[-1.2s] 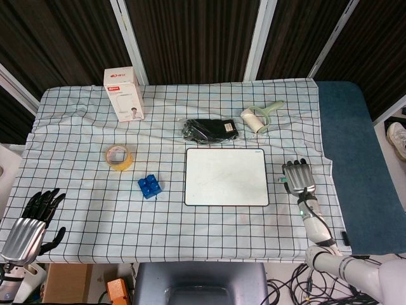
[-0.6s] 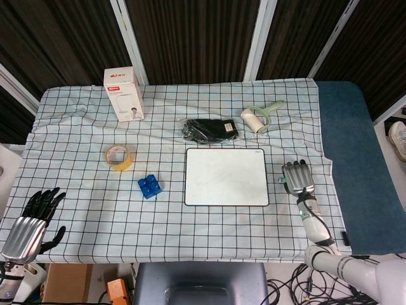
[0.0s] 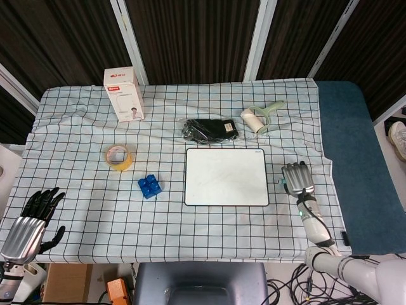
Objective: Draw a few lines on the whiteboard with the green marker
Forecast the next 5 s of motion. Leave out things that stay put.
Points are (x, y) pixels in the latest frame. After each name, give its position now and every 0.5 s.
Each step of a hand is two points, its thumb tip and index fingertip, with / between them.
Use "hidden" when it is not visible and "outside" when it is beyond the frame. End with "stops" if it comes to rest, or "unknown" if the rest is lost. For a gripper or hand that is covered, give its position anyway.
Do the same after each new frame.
green marker: (295, 180) (295, 181) (287, 177) (267, 170) (237, 161) (223, 161) (222, 166) (229, 173) (239, 176) (238, 171) (232, 171)
right robot hand: (285, 182)/(284, 168) (284, 183)/(283, 169) (276, 178)/(277, 167) (261, 168)/(264, 160) (236, 158)/(239, 151) (220, 159)/(223, 153) (218, 164)/(220, 158) (226, 171)/(227, 165) (235, 174)/(237, 167) (234, 168)/(236, 162) (227, 168)/(230, 163)

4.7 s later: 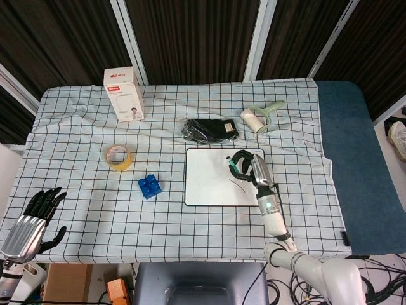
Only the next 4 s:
green marker: (235, 169) (230, 172) (230, 172) (238, 169) (249, 160) (287, 175) (304, 181) stops
right robot hand: (231, 166)/(233, 161) (225, 170)/(228, 164) (225, 170)/(228, 164) (232, 167)/(234, 161) (243, 158)/(246, 152) (277, 175)/(277, 166) (294, 184)/(294, 174) (301, 185)/(298, 168) (322, 204)/(323, 175)

